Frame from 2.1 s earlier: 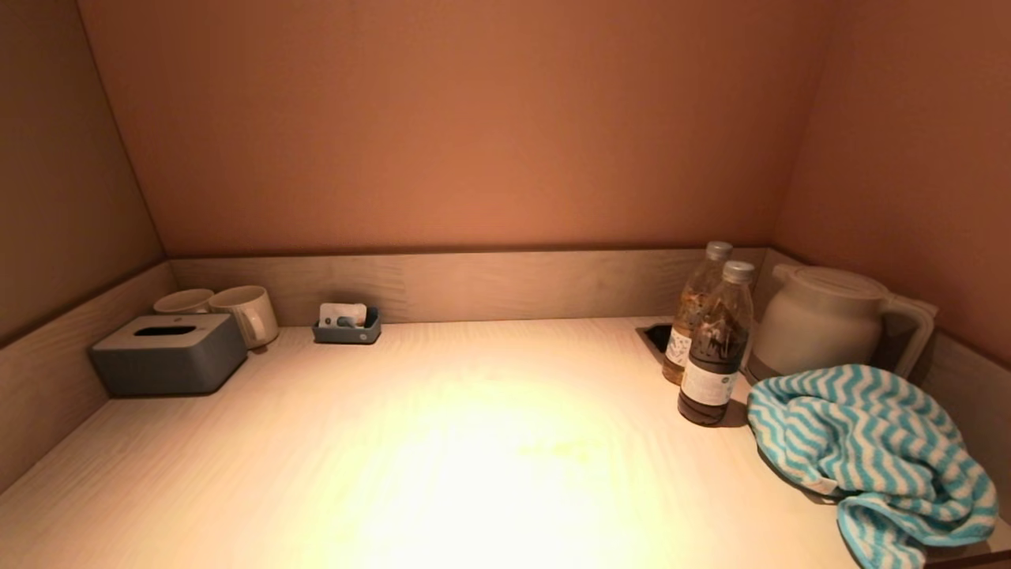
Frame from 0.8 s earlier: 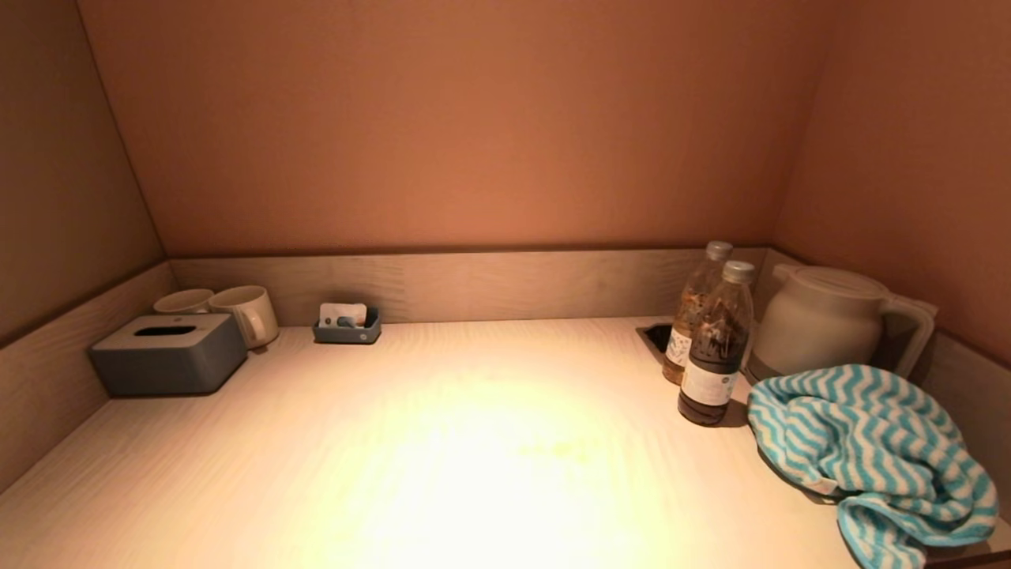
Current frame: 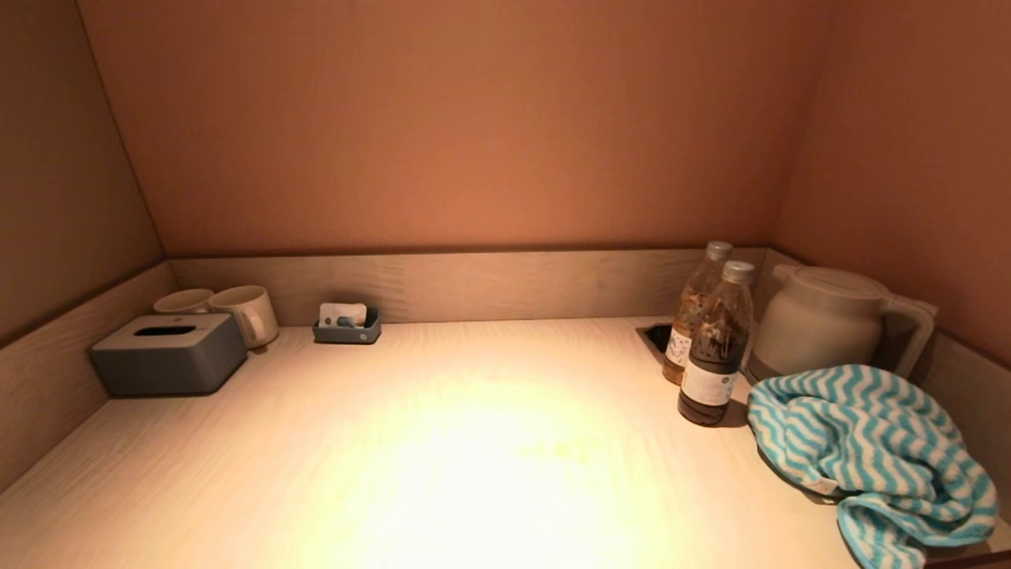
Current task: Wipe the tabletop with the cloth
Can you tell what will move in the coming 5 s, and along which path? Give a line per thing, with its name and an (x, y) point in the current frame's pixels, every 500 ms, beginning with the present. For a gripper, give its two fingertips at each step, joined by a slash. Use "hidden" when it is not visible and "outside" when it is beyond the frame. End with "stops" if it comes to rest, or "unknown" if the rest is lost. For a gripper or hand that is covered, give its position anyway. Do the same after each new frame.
blue and white zigzag cloth: (872, 452) (872, 452) (874, 458) (877, 463) (876, 466) (865, 457) (855, 448) (826, 448) (759, 464) (692, 480) (652, 478)
robot's right gripper: outside (869, 394)/(905, 398) (817, 373)/(887, 387) (822, 409)/(907, 430) (821, 456)/(882, 473) (881, 424)/(884, 425) (917, 358)/(921, 359) (810, 335)/(812, 335) (685, 340)/(688, 340) (623, 402)/(625, 402) (607, 463)/(609, 462)

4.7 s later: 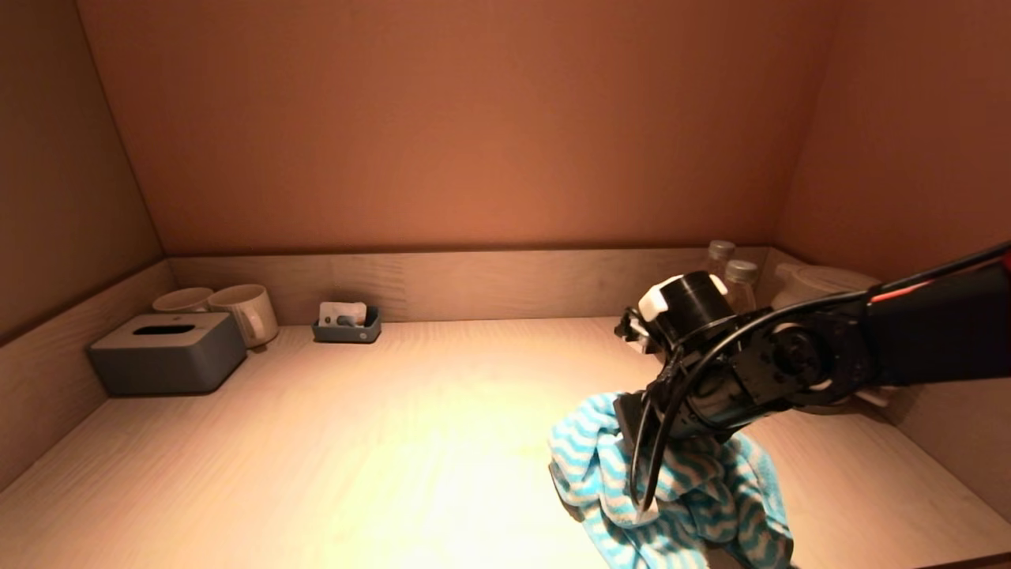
blue and white zigzag cloth: (670, 485) (644, 475) (599, 468) (612, 513) (641, 493) (643, 444) (572, 496) (637, 517) (608, 494) (573, 467) (654, 386)
robot's right gripper: (617, 427)/(619, 427) (594, 462)/(596, 461) (536, 423)/(538, 423) (534, 505)/(536, 504) (625, 463)/(627, 463) (585, 406)/(587, 406) (517, 468)/(520, 467) (596, 485)/(599, 485) (571, 406)/(574, 405) (515, 383)/(518, 382) (613, 267)/(616, 267)

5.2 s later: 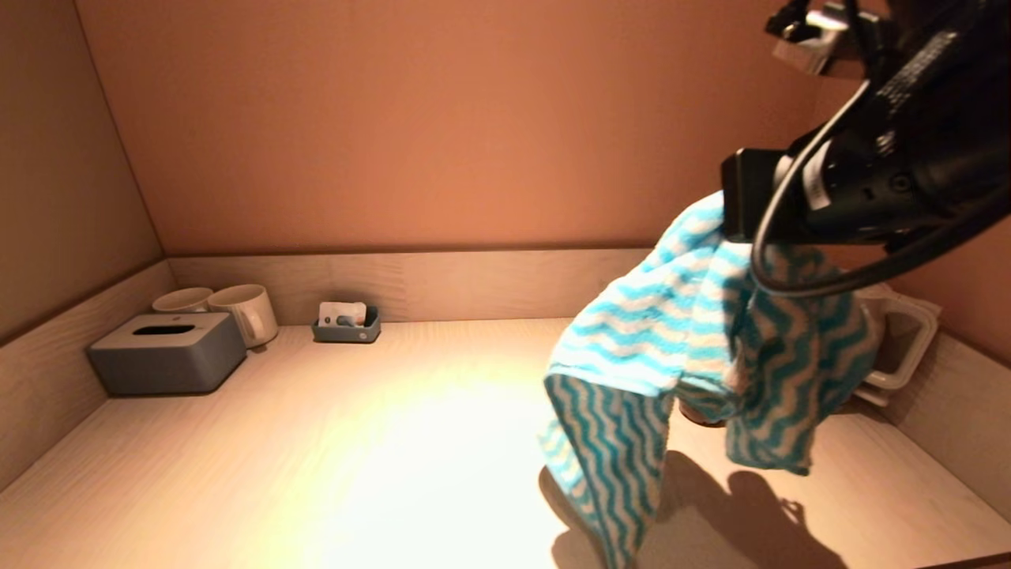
blue and white zigzag cloth: (698, 348) (867, 379) (882, 410) (888, 403) (888, 422) (888, 439) (884, 440) stops
robot's right gripper: (698, 223)/(701, 223) (884, 264)/(888, 265) (924, 311)/(927, 311) (920, 304)/(923, 305) (908, 351)/(911, 351) (896, 366)/(898, 366) (884, 365)/(887, 365) (880, 372)/(883, 372) (860, 373)/(899, 377) (854, 358)/(928, 365) (870, 342)/(964, 347)

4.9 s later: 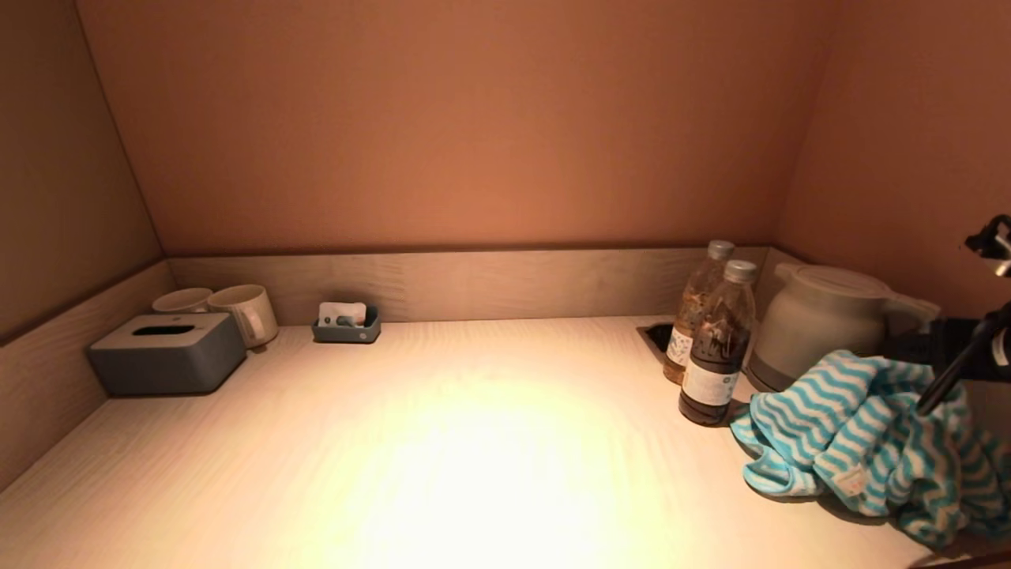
robot's right gripper: (866, 344)/(956, 350) (877, 343)/(963, 346) (914, 348)/(915, 348) (888, 387)/(888, 387) (869, 420)/(870, 420) (892, 420)/(892, 420) (920, 386)/(921, 386) (936, 336)/(936, 337) (976, 278)/(977, 279) (951, 252)/(952, 253) (981, 274)/(981, 274)

